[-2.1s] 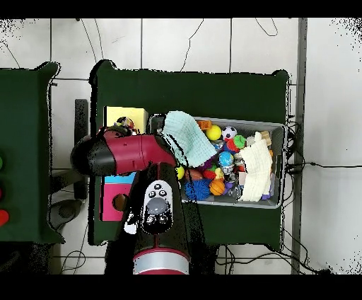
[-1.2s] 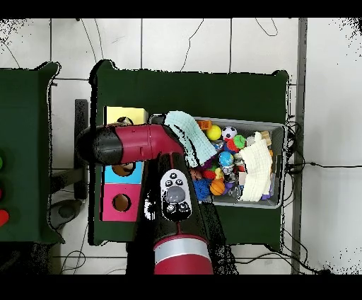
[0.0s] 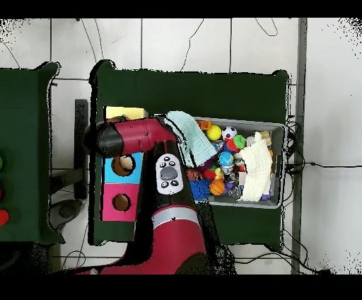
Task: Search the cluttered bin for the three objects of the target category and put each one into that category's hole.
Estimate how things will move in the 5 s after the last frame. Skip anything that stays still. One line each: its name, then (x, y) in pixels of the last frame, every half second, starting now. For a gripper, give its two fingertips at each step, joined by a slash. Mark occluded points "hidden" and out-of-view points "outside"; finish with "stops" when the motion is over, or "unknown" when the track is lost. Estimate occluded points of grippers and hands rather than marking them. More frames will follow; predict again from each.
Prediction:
gripper: (127, 122)/(127, 122) (127, 122)/(127, 122) (128, 122)/(128, 122) (129, 128)/(129, 128) (129, 125)/(129, 125) (132, 126)/(132, 126) (131, 128)/(131, 128) (129, 114)/(129, 114) (130, 105)/(130, 105) (132, 110)/(132, 110) (126, 112)/(126, 112)

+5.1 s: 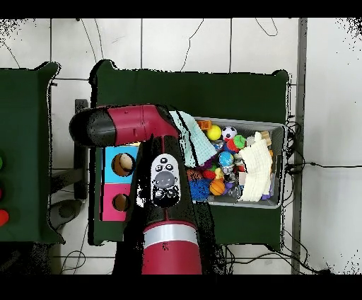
gripper: (126, 112)/(126, 112) (122, 118)/(122, 118) (122, 119)/(122, 119) (123, 119)/(123, 119) (125, 121)/(125, 121) (127, 125)/(127, 125) (130, 128)/(130, 128) (129, 128)/(129, 128) (128, 128)/(128, 128) (125, 123)/(125, 123) (122, 127)/(122, 127)

